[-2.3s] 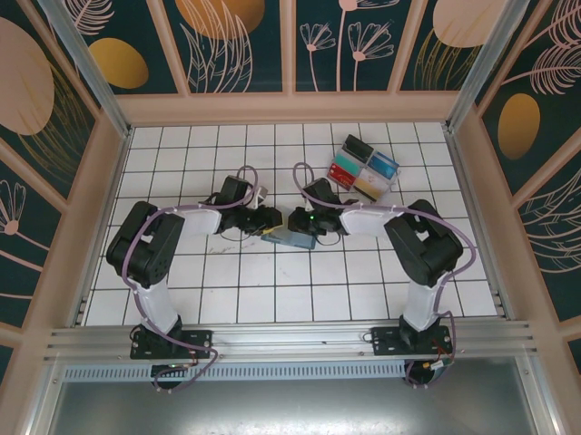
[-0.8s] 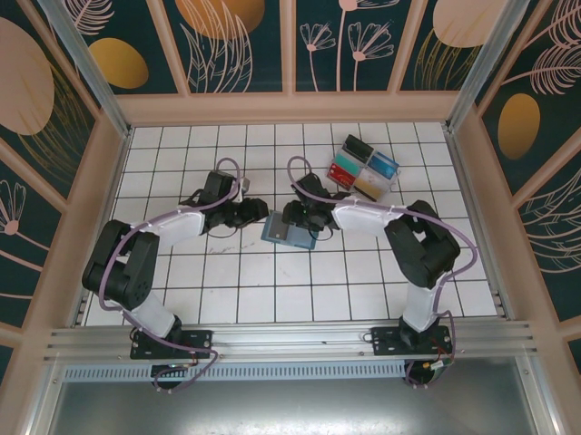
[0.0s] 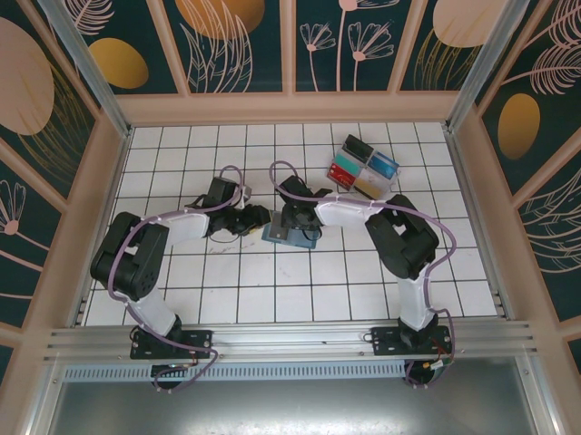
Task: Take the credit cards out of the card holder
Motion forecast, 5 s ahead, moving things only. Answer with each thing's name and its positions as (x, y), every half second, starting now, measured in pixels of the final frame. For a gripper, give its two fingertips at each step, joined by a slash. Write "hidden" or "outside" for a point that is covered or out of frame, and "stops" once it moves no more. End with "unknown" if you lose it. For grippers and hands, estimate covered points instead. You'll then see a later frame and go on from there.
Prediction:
robot's left gripper: (264, 224)/(272, 219) (268, 231)/(277, 226) (271, 231)/(278, 228) (275, 227)/(280, 225) (284, 224)/(289, 221) (283, 223)/(290, 219) (268, 221)/(276, 216) (275, 231)/(282, 227) stops
robot's right gripper: (287, 219)/(302, 220) (292, 220)/(302, 220) (292, 220)/(302, 220) (292, 220)/(302, 220) (304, 209)/(315, 211) (307, 202)/(320, 205) (294, 219)/(310, 220) stops

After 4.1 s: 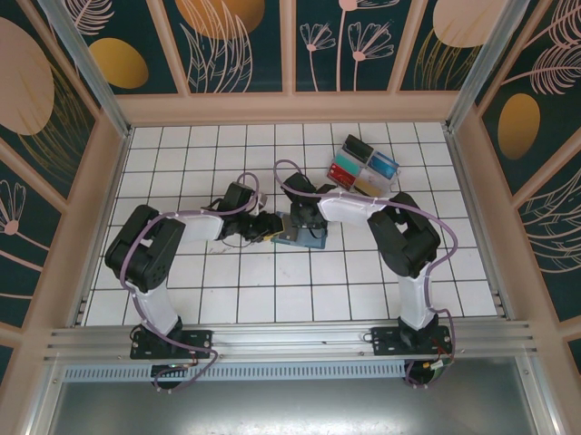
black credit card: (288, 227) (288, 227) (288, 227) (290, 227) (290, 227) (290, 227) (295, 227) (300, 227) (305, 227) (293, 221) (287, 205)
robot's left gripper: (279, 232)/(285, 228) (278, 232)/(286, 228) (278, 231)/(285, 228) (282, 232)/(287, 230) (291, 230)/(295, 228) (295, 228)/(301, 224) (307, 228)/(314, 225) (294, 224)/(300, 221) (299, 227)/(304, 224) (295, 223)/(296, 223) (278, 200)/(279, 200)
robot's right gripper: (298, 220)/(308, 220) (298, 220)/(307, 220) (298, 219)/(306, 219) (297, 219)/(305, 219) (297, 217)/(305, 218) (308, 194)/(319, 198) (315, 196)/(323, 199) (310, 224)/(315, 226) (308, 224)/(313, 226) (310, 223)/(315, 225) (306, 197)/(317, 202)

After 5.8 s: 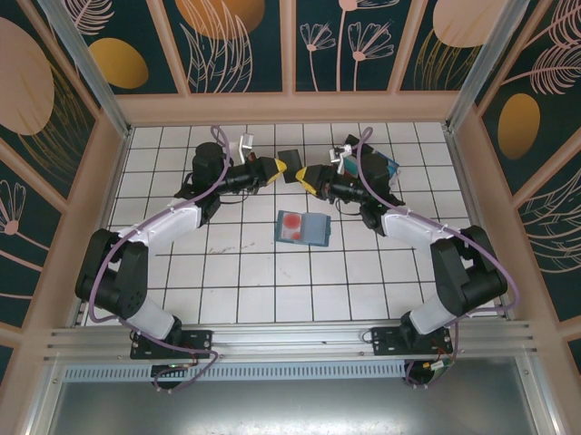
black credit card: (290, 166) (311, 155) (335, 146) (358, 137) (360, 138) (358, 143) stops
robot's left gripper: (286, 166)/(286, 165) (267, 184)/(279, 169) (250, 197)/(271, 184) (251, 202)/(273, 189) (252, 205)/(273, 193) (253, 207)/(274, 194) (253, 207)/(274, 195) (242, 212)/(265, 199) (238, 211)/(261, 198) (259, 215)/(272, 209) (282, 219)/(287, 216)
robot's right gripper: (298, 174)/(299, 177) (316, 160)/(317, 160) (367, 124)/(367, 124) (364, 137)/(365, 136) (367, 139)/(367, 139) (365, 143)/(367, 141) (365, 144)/(369, 140) (333, 152)/(342, 148) (290, 212)/(304, 210) (292, 222)/(297, 224) (295, 224)/(300, 226)

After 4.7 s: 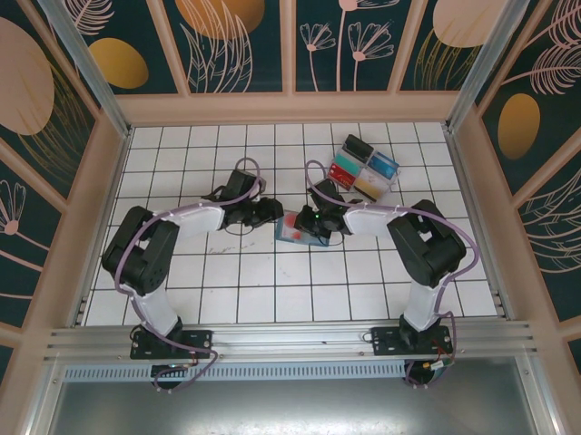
red and white credit card: (291, 227) (291, 227) (291, 227) (293, 227) (294, 227) (292, 224) (291, 225) (295, 226) (303, 226) (313, 219) (308, 208)
robot's left gripper: (275, 215)/(284, 212) (282, 222)/(285, 220) (282, 223)/(285, 221) (284, 224)/(286, 222) (284, 224)/(286, 223) (282, 222)/(284, 221) (282, 223)/(284, 221) (281, 223)/(284, 221) (280, 223)/(285, 220) (285, 217)/(295, 211) (289, 197)/(302, 188)
robot's right gripper: (295, 224)/(300, 226) (296, 224)/(300, 226) (295, 224)/(299, 226) (296, 227)/(299, 229) (301, 223)/(304, 225) (296, 222)/(299, 223) (295, 224)/(298, 225) (297, 225)/(297, 226) (309, 227)/(309, 227) (322, 219)/(322, 219) (317, 206)/(317, 206)

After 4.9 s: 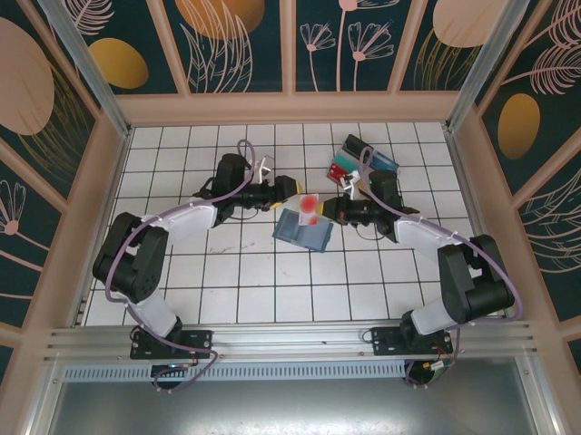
red and white credit card: (309, 209) (306, 203) (303, 197) (295, 190) (289, 185) (289, 183) (290, 182) (305, 178) (326, 172) (339, 167) (338, 166)
robot's left gripper: (289, 197)/(302, 189) (293, 201)/(302, 193) (302, 199)/(304, 196) (297, 196)/(298, 195) (288, 185)/(289, 185) (291, 186)/(291, 187) (287, 185)/(287, 185) (270, 177)/(292, 196) (262, 186)/(290, 198) (262, 193)/(290, 201) (261, 195)/(288, 199)
robot's right gripper: (317, 208)/(317, 208) (314, 200)/(314, 200) (313, 195)/(313, 195) (316, 189)/(322, 195) (301, 153)/(307, 167) (292, 167)/(298, 179) (294, 173)/(296, 177) (302, 172)/(303, 173) (332, 164)/(332, 164) (343, 158)/(343, 158) (341, 159)/(342, 158)

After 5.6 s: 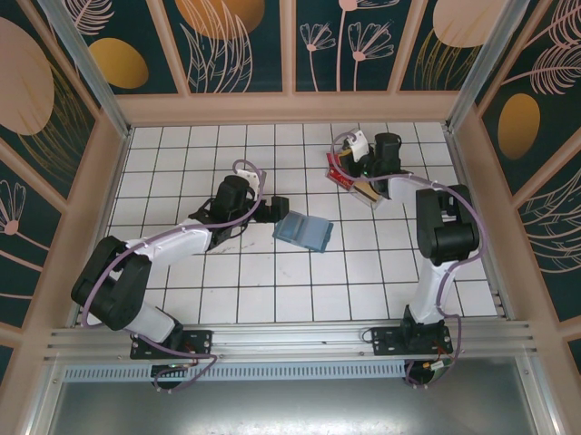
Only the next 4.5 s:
robot's right gripper: (340, 153)/(341, 153) (339, 156)/(340, 156) (339, 160)/(343, 157) (344, 147)/(351, 142) (347, 156)/(357, 154) (350, 157)/(358, 156) (348, 161)/(353, 160) (348, 162)/(352, 161) (348, 164)/(348, 164) (346, 170)/(349, 169)

